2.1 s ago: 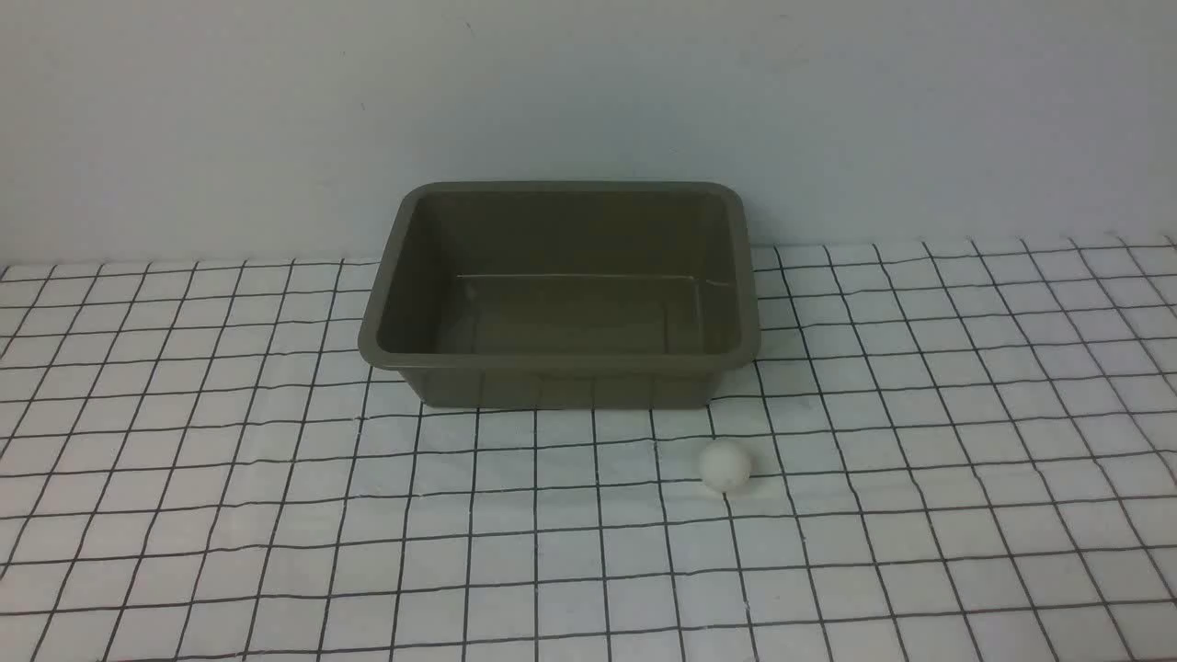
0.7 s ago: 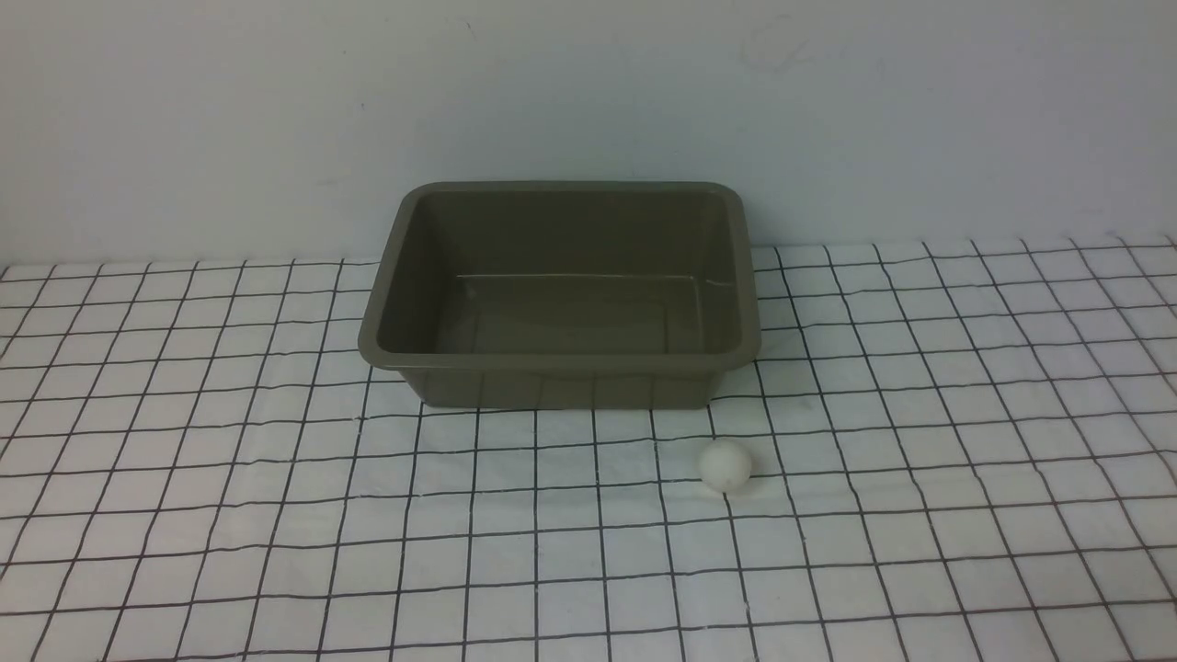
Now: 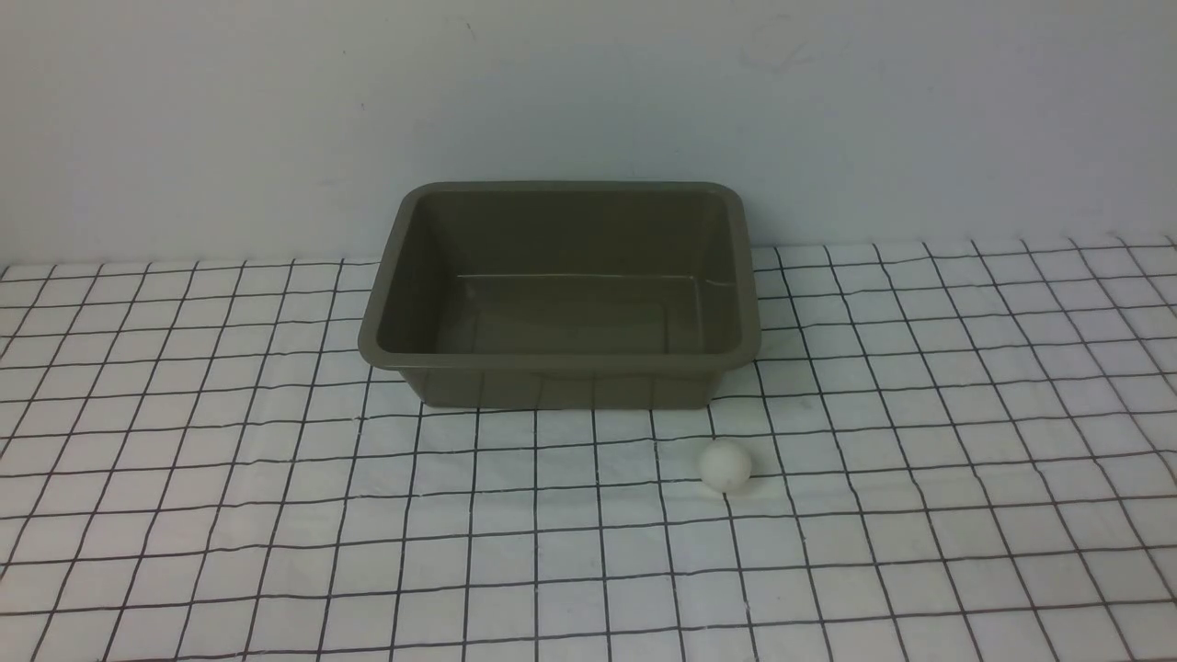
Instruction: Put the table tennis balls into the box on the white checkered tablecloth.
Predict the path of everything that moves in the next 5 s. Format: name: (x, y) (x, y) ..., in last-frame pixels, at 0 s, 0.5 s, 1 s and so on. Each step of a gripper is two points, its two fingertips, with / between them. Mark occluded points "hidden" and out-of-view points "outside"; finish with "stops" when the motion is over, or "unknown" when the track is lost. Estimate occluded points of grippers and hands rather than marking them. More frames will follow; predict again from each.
robot's right gripper: outside outside outside (1155, 379)/outside (957, 345)/(1016, 335) (801, 336)/(851, 299) (719, 436)/(771, 391) (699, 454)/(746, 412) (704, 448)/(750, 409) (700, 470)/(743, 431) (696, 470)/(731, 438)

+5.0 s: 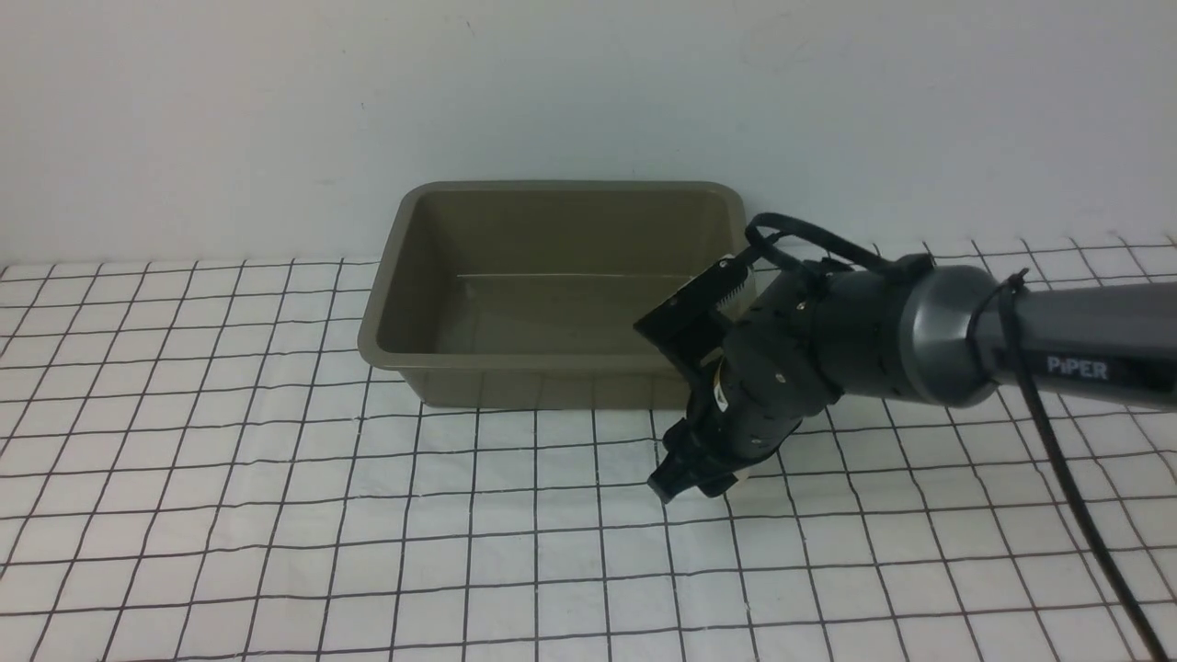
white table tennis ball: hidden hidden hidden hidden hidden hidden (592, 329) (574, 302) (579, 281) (602, 278) (637, 275)
robot's right gripper: (696, 470)/(731, 438) (703, 497)/(734, 461) (578, 461)/(613, 422) (551, 307)/(588, 268) (625, 291)/(660, 264) (615, 310)/(659, 278) (713, 117)/(717, 114) (1053, 32)/(1053, 32) outside outside outside

